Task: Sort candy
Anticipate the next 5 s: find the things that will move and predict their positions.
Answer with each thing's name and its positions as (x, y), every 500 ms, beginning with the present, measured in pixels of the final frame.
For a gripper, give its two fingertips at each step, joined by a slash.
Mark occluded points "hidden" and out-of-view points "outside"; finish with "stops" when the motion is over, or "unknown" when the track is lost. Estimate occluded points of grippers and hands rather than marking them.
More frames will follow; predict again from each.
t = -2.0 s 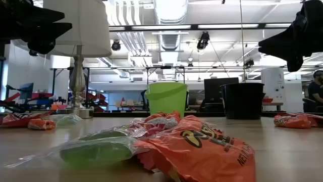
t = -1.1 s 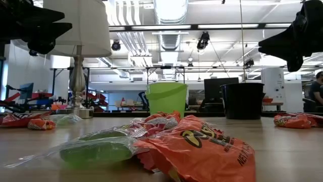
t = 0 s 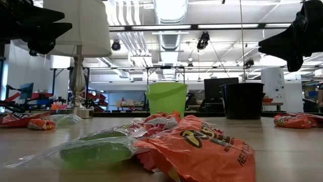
robot's left gripper: (71, 24)/(64, 16) (71, 24)/(64, 16) (71, 24)/(64, 16) (71, 24)/(64, 16) (71, 24)/(64, 16) (71, 24)/(64, 16) (73, 27)/(69, 18) (70, 12)/(64, 0) (74, 9)/outside outside outside
robot's right gripper: (259, 50)/(259, 53) (259, 50)/(259, 53) (259, 50)/(259, 53) (259, 49)/(259, 54) (259, 49)/(259, 54) (259, 49)/(259, 54) (259, 49)/(259, 54) (259, 49)/(259, 54) (259, 49)/(259, 54) (259, 44)/(259, 49) (261, 20)/(259, 27)

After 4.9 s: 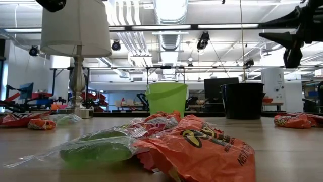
robot's left gripper: outside (91, 2)/outside outside outside outside outside outside stops
robot's right gripper: (259, 30)/(258, 36) outside outside outside outside (264, 31)/(268, 35) (290, 52)/(293, 54) (313, 80)/(316, 79) outside (316, 106)/(319, 105) outside

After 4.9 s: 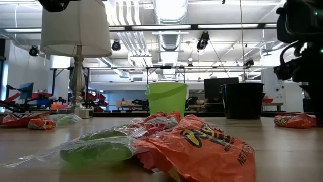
red candy packet: (311, 119) (311, 119) (312, 118) (301, 101) (266, 74) (250, 63) (244, 61) (246, 69) hidden hidden hidden
robot's left gripper: outside outside outside outside outside outside outside outside outside outside (97, 1)/outside
robot's right gripper: outside outside outside (306, 99)/(306, 99) (262, 70)/(262, 70) (244, 58)/(244, 58) (243, 61)/(243, 61) (249, 69)/(249, 69) (241, 73)/(244, 73) (237, 66)/(241, 67) (228, 54)/(231, 55)

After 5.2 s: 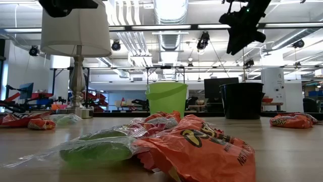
robot's left gripper: (99, 6)/outside (110, 32)/(111, 24) (115, 50)/(116, 42) (124, 53)/(126, 45) (134, 59)/(137, 51) (150, 72)/(153, 65) (161, 100)/(166, 99) (155, 114)/(159, 115) (154, 122)/(159, 122) (153, 125)/(157, 125) (155, 125)/(156, 125)
robot's right gripper: (229, 53)/(232, 54) (236, 56)/(239, 57) stops

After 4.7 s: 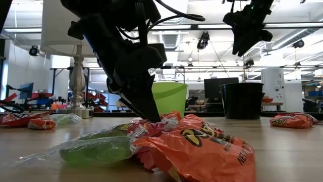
red and white candy packet: (161, 125) (162, 125) (162, 125) (162, 125) (163, 125) (166, 125) (167, 123) (170, 99) (170, 77) (166, 66) (163, 67)
robot's left gripper: (154, 125)/(157, 125) (154, 127)/(154, 127) (152, 128)/(153, 128) (149, 130)/(152, 128) (153, 136)/(154, 135) (160, 133)/(160, 133) (160, 122)/(160, 122) (164, 99)/(164, 99) (166, 73)/(166, 73) (161, 66)/(161, 66) (160, 67)/(160, 67)

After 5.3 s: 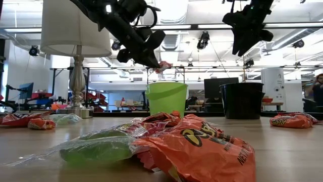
robot's left gripper: (159, 67)/(159, 67) (157, 69)/(160, 67) (160, 61)/(163, 60) (154, 56)/(157, 54) (150, 48)/(153, 47) (151, 56)/(154, 55) (149, 52)/(151, 52) (145, 43)/(146, 41) (137, 33)/(138, 29) (130, 28)/(128, 21) (121, 20)/(119, 13)
robot's right gripper: (234, 54)/(239, 55) (235, 54)/(240, 56) (234, 62)/(239, 62) (225, 69)/(230, 68) (225, 79)/(229, 78) (221, 74)/(225, 74) (214, 67)/(217, 67) (199, 49)/(202, 50) (189, 39)/(191, 42) (184, 29)/(186, 34) (186, 32)/(189, 39)

